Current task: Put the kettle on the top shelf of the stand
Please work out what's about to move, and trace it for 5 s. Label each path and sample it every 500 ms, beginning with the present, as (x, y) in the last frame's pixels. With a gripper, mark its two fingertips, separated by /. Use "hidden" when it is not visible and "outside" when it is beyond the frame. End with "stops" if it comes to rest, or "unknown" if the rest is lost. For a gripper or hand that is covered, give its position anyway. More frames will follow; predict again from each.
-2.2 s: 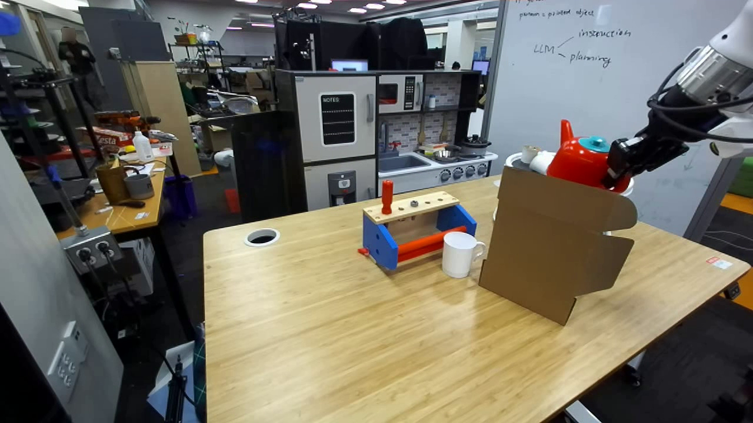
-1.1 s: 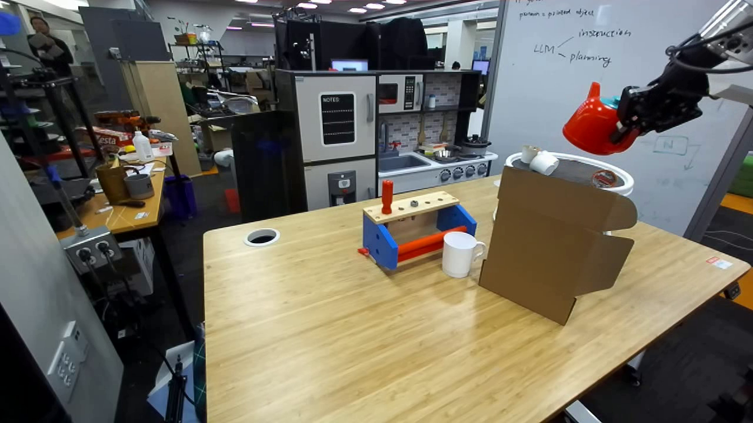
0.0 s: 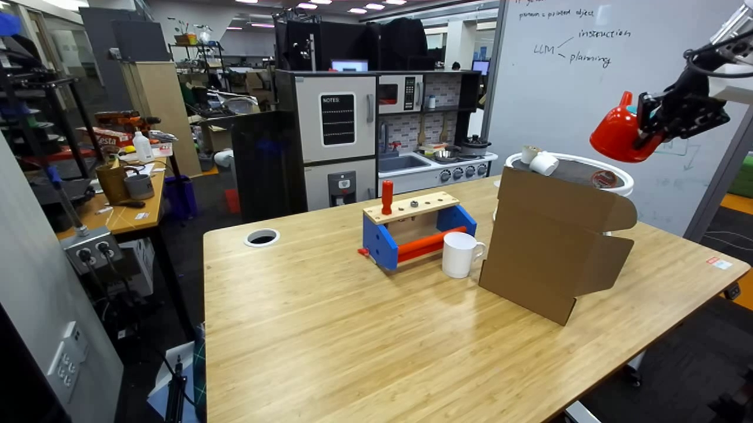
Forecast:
red toy kettle with teal lid: (625, 134) (610, 155) (618, 154) (620, 149) (621, 146) (619, 150) (606, 157) (578, 155) (570, 142) stops
gripper: (645, 149)/(637, 147) (632, 171)/(624, 170) (642, 174)/(634, 173) (646, 163)/(638, 162) (646, 165)/(638, 163) (646, 165)/(638, 163) (630, 183)/(622, 182) (593, 168)/(586, 168) (588, 155)/(581, 155) (591, 153)/(583, 154) (584, 157)/(577, 157)

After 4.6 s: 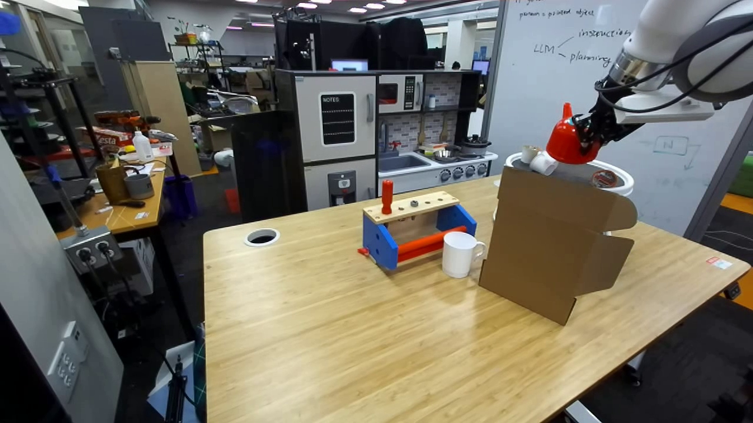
red toy kettle with teal lid: (572, 141) (570, 144) (576, 146) (578, 147) (575, 146) (576, 147) (578, 150) (581, 152) (583, 155) stops

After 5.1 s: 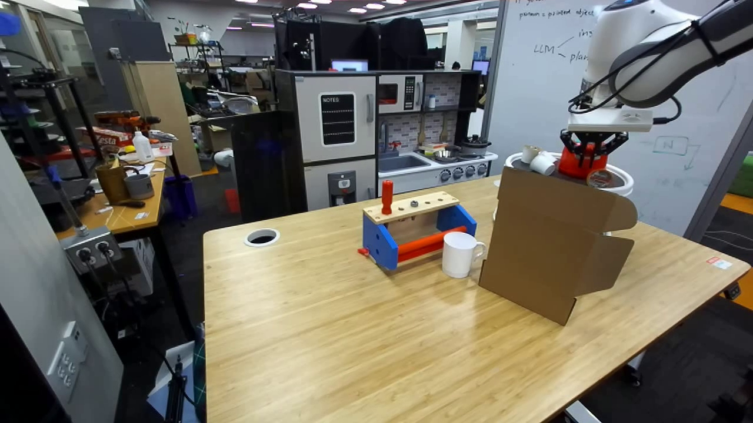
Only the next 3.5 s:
gripper: (589, 167)/(581, 166) (599, 166)/(575, 165) (607, 151)/(566, 151) (608, 126)/(568, 128) (628, 112)/(590, 116) (642, 116)/(602, 114) (642, 117)/(602, 115) unknown

